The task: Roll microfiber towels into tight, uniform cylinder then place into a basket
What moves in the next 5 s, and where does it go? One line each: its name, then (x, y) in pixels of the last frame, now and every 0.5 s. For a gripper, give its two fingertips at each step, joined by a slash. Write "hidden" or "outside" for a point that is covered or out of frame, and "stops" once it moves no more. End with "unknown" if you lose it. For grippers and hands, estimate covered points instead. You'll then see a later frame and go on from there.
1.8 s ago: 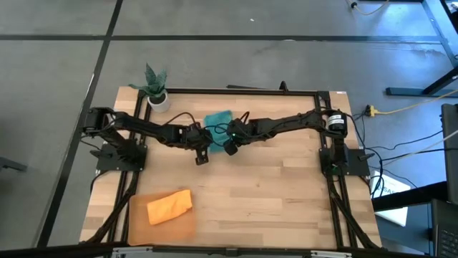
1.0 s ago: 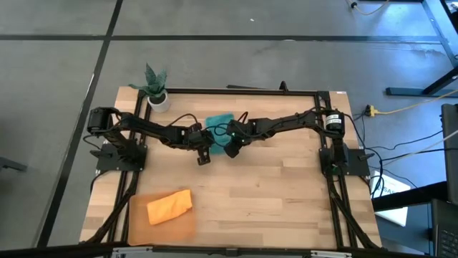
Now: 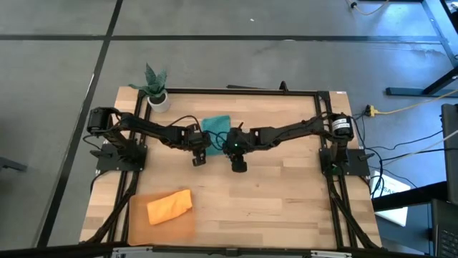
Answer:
teal microfiber towel: (216, 135) (216, 135) (216, 135) (215, 136) (215, 140) (215, 140) (216, 140) (216, 140) (217, 148) stops
robot's left gripper: (204, 145)/(204, 147) (204, 145)/(204, 148) (204, 145)/(205, 148) (204, 145)/(205, 148) (200, 143)/(201, 145) (204, 161)/(203, 164) (204, 159)/(203, 162) (203, 160)/(203, 162) (200, 167)/(200, 167) (198, 172)/(198, 172) (205, 164)/(205, 164)
robot's right gripper: (226, 158)/(226, 150) (229, 157)/(228, 149) (229, 153)/(229, 147) (230, 149)/(230, 148) (228, 157)/(228, 157) (226, 156)/(226, 156) (226, 156)/(226, 156) (226, 155)/(226, 155) (226, 164)/(226, 164) (225, 169)/(225, 169) (232, 160)/(232, 160)

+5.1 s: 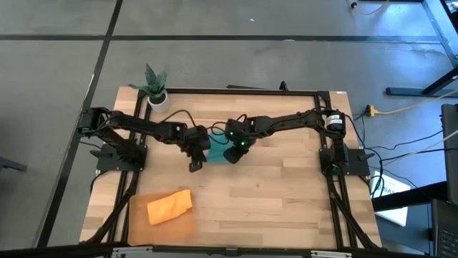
teal microfiber towel: (220, 148) (224, 158) (227, 161) (228, 162) (230, 163) (231, 157) (232, 153) (232, 153) (234, 151) (236, 147) (237, 145)
robot's left gripper: (206, 162)/(206, 162) (200, 177)/(200, 177) (206, 165)/(206, 165) (216, 165)/(216, 165) (215, 172)/(215, 172) (214, 173)/(214, 173) (217, 174)/(217, 174) (221, 161)/(221, 161) (222, 164)/(222, 164) (223, 154)/(223, 154) (224, 154)/(224, 154)
robot's right gripper: (233, 158)/(233, 158) (236, 172)/(236, 172) (239, 171)/(239, 171) (239, 172)/(239, 172) (239, 171)/(239, 171) (240, 157)/(240, 157) (240, 155)/(241, 155) (240, 155)/(240, 155) (240, 155)/(240, 155) (242, 154)/(242, 154) (243, 152)/(244, 152)

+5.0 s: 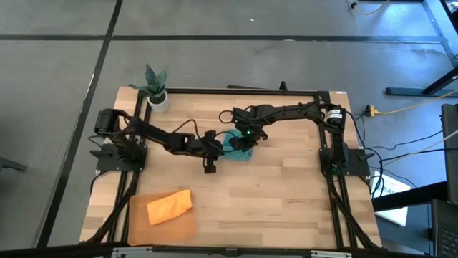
teal microfiber towel: (237, 145) (238, 144) (239, 141) (239, 140) (238, 139) (234, 142) (229, 153) (224, 155) stops
robot's left gripper: (224, 154)/(224, 154) (226, 151)/(226, 151) (226, 151)/(226, 151) (225, 152)/(225, 152) (225, 152)/(225, 152) (223, 153)/(223, 153) (217, 162)/(217, 162) (217, 162)/(217, 162) (216, 162)/(216, 162) (216, 158)/(216, 158) (205, 158)/(205, 158)
robot's right gripper: (243, 152)/(244, 152) (244, 150)/(245, 149) (246, 144)/(246, 144) (246, 144)/(246, 144) (244, 142)/(244, 142) (241, 147)/(241, 147) (238, 160)/(238, 159) (232, 160)/(232, 159) (230, 162)/(233, 159) (229, 156)/(232, 152) (232, 173)/(231, 168)

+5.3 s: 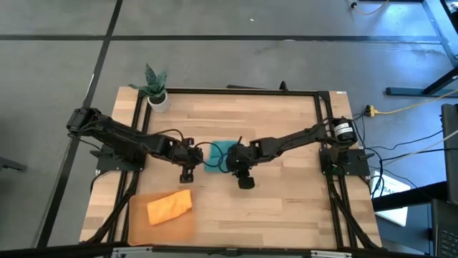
teal microfiber towel: (223, 156) (223, 156) (223, 156) (223, 155) (222, 163) (228, 167) (232, 165) stops
robot's left gripper: (199, 163)/(199, 164) (193, 172)/(193, 172) (192, 172)/(192, 172) (192, 172)/(192, 172) (192, 172)/(192, 172) (192, 172)/(192, 172) (194, 173)/(194, 173) (210, 170)/(210, 170) (215, 167)/(215, 170) (218, 167)/(218, 171) (217, 170)/(217, 173)

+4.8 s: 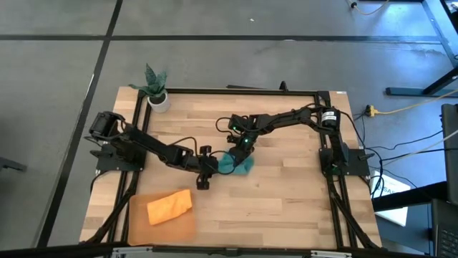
teal microfiber towel: (235, 163) (232, 166) (231, 167) (230, 168) (231, 177) (231, 178) (233, 179) (235, 181) (238, 183) (239, 188) (240, 193)
robot's left gripper: (218, 168)/(218, 171) (215, 174)/(215, 174) (210, 175)/(210, 175) (212, 170)/(212, 170) (212, 172)/(212, 172) (211, 177)/(211, 177) (216, 178)/(216, 178) (217, 175)/(217, 175) (217, 177)/(217, 177) (217, 178)/(217, 178) (209, 172)/(209, 172)
robot's right gripper: (234, 167)/(234, 167) (231, 168)/(232, 168) (226, 172)/(226, 172) (231, 171)/(232, 170) (231, 185)/(232, 184) (231, 182)/(231, 182) (234, 187)/(234, 187) (238, 186)/(238, 186) (240, 188)/(240, 188) (240, 200)/(240, 200) (239, 199)/(240, 199)

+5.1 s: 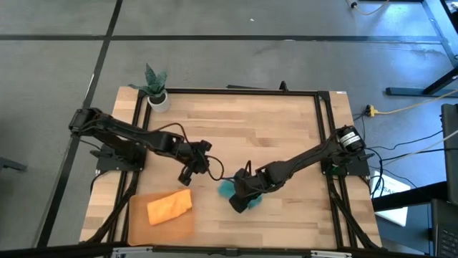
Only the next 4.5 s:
teal microfiber towel: (240, 193) (243, 192) (247, 190) (249, 189) (254, 190) (253, 192) (250, 191) stops
robot's right gripper: (240, 199)/(240, 199) (239, 197)/(239, 197) (244, 194)/(244, 194) (249, 192)/(249, 192) (256, 193)/(256, 193) (254, 194)/(257, 195) (248, 189)/(252, 190) (234, 191)/(237, 190) (243, 218)/(246, 215) (261, 216)/(266, 214)

